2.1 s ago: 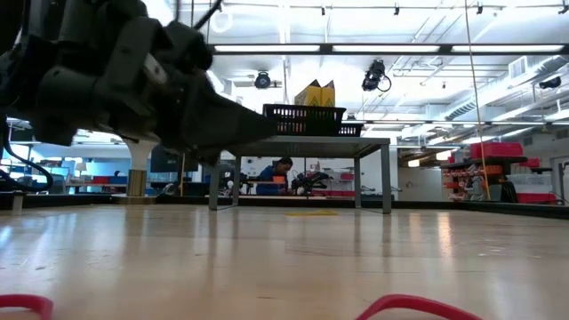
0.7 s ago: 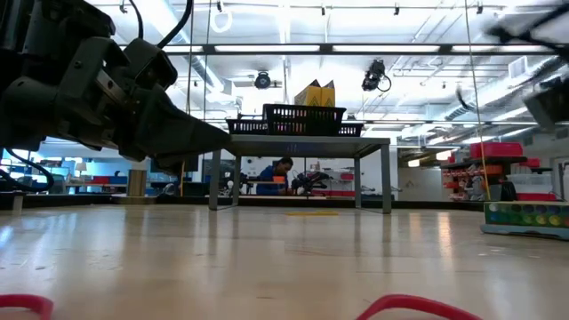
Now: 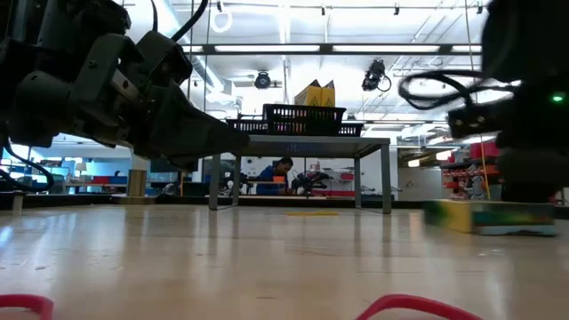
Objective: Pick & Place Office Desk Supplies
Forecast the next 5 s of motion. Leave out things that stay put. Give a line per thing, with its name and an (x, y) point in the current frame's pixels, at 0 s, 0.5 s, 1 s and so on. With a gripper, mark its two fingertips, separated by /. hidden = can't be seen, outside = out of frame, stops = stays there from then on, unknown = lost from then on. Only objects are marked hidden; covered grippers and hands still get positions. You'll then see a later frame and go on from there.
yellow and green crayon box: (490, 218) (388, 218) (332, 221) (323, 223) (322, 223) (320, 223) (309, 198) (295, 167) (289, 168) stops
robot's left gripper: (247, 142)/(247, 142) (247, 145)/(247, 144) (256, 164)/(256, 164) (253, 168)/(253, 167) (266, 167)/(265, 167) (269, 166)/(268, 162) (270, 140)/(267, 134) (244, 136)/(235, 120) (263, 152)/(266, 139) (268, 157)/(273, 144) (269, 156)/(271, 147)
robot's right gripper: (513, 222)/(513, 221) (369, 209)/(370, 209) (352, 181)/(352, 181) (426, 178)/(408, 174) (415, 226)/(393, 214) (407, 241)/(395, 234) (384, 161)/(383, 161) (340, 120)/(339, 120) (322, 117)/(322, 117) (313, 109)/(311, 110) (322, 76)/(317, 87)

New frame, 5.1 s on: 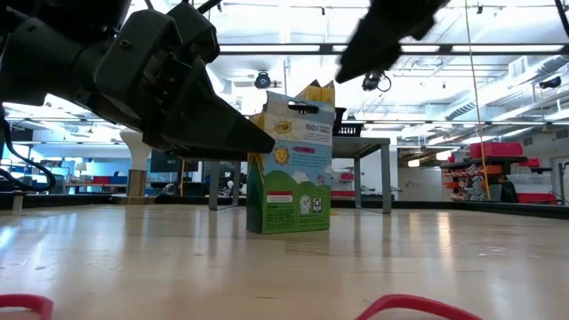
yellow and green crayon box: (290, 169) (293, 168) (289, 168) (285, 170) (284, 171) (285, 171) (285, 171) (285, 171) (285, 171) (295, 170) (291, 119)
robot's left gripper: (269, 156)/(271, 147) (270, 153)/(271, 143) (268, 157)/(264, 140) (262, 160)/(248, 139) (263, 154)/(252, 136) (238, 162)/(237, 161) (180, 152)/(180, 152) (177, 157)/(177, 156) (176, 146)/(175, 144) (198, 115)/(197, 113) (185, 109)/(185, 108)
robot's right gripper: (337, 67)/(333, 82) (358, 141)/(357, 143) (324, 163)/(324, 163) (309, 158)/(309, 158) (295, 148)/(295, 149) (302, 142)/(302, 143) (336, 86)/(342, 91) (285, 64)/(329, 101) (256, 119)/(311, 156) (270, 131)/(309, 155) (291, 119)/(312, 134)

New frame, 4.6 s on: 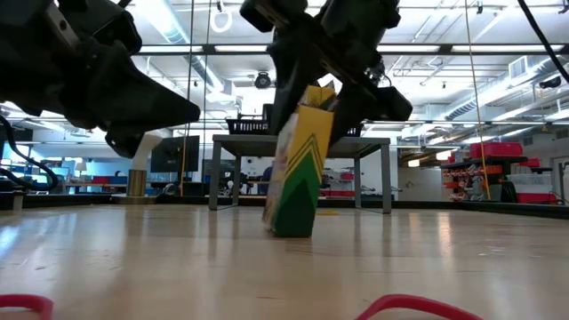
yellow and green crayon box: (298, 170) (289, 107) (288, 78) (291, 74) (294, 94) (292, 106) stops
robot's left gripper: (198, 115)/(197, 113) (181, 107)/(181, 106) (180, 106)/(180, 105) (180, 106)/(180, 105) (180, 107)/(179, 106) (179, 108)/(179, 106) (177, 106)/(176, 104) (200, 71)/(200, 71) (236, 72)/(237, 72) (265, 97)/(265, 97) (280, 109)/(280, 109)
robot's right gripper: (275, 135)/(312, 157) (291, 99)/(305, 110) (283, 24)/(291, 31) (294, 57)/(301, 61) (295, 75)/(302, 78) (291, 85)/(298, 88) (287, 83)/(298, 88) (304, 56)/(311, 59) (355, 73)/(356, 73) (346, 100)/(346, 100) (335, 110)/(335, 110)

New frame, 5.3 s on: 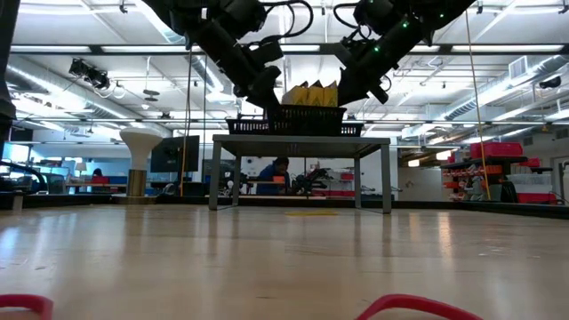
red rubber band: (236, 313) (236, 313) (236, 313) (236, 313) (236, 313) (236, 313) (236, 313) (236, 313) (229, 285) (202, 181) (193, 210)
robot's left gripper: (282, 115)/(282, 115) (287, 114)/(287, 114) (286, 112)/(286, 112) (275, 94)/(275, 94) (268, 60)/(268, 60) (265, 130)/(265, 130) (121, 143)/(92, 130) (124, 249)/outside outside (201, 119)/(201, 119) (180, 202)/(177, 203)
robot's right gripper: (329, 107)/(329, 107) (326, 105)/(327, 105) (327, 100)/(328, 100) (338, 76)/(338, 77) (366, 81)/(366, 81) (390, 92)/(390, 92) (395, 91)/(395, 92) (401, 87)/(400, 88) (401, 76)/(401, 77) (403, 79)/(402, 80) (404, 81)/(403, 82)

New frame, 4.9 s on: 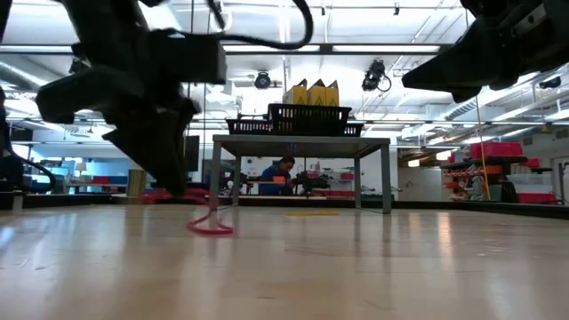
red rubber band: (194, 209) (189, 214) (193, 183) (231, 77) (254, 95) (256, 121) (254, 120) (252, 116) (252, 112) hidden hidden
robot's left gripper: (181, 191)/(181, 192) (184, 220)/(174, 227) (178, 170)/(178, 170) (238, 41)/(238, 41) (256, 81)/(256, 81) (257, 115)/(260, 115) (252, 101)/(257, 101) (247, 97)/(252, 103) (253, 82)/(255, 94) (248, 95)/(254, 91) (231, 91)/(231, 90)
robot's right gripper: (404, 80)/(403, 81) (404, 83)/(404, 84) (405, 84)/(404, 85) (404, 87)/(403, 87) (404, 86)/(403, 87) (404, 87)/(403, 87) (401, 86)/(400, 86) (389, 92)/(389, 93) stops

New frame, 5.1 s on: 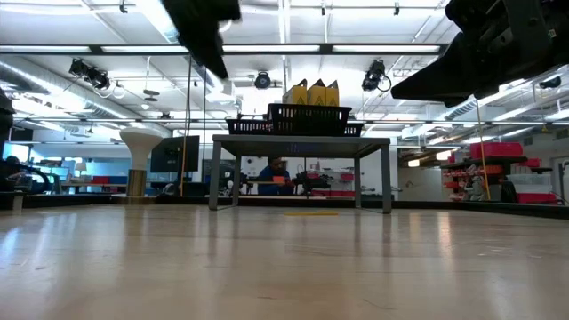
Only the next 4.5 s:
robot's left gripper: (226, 80)/(226, 80) (120, 76)/(119, 75) outside outside outside (33, 128)/(33, 128) outside outside outside (117, 99)/(117, 99)

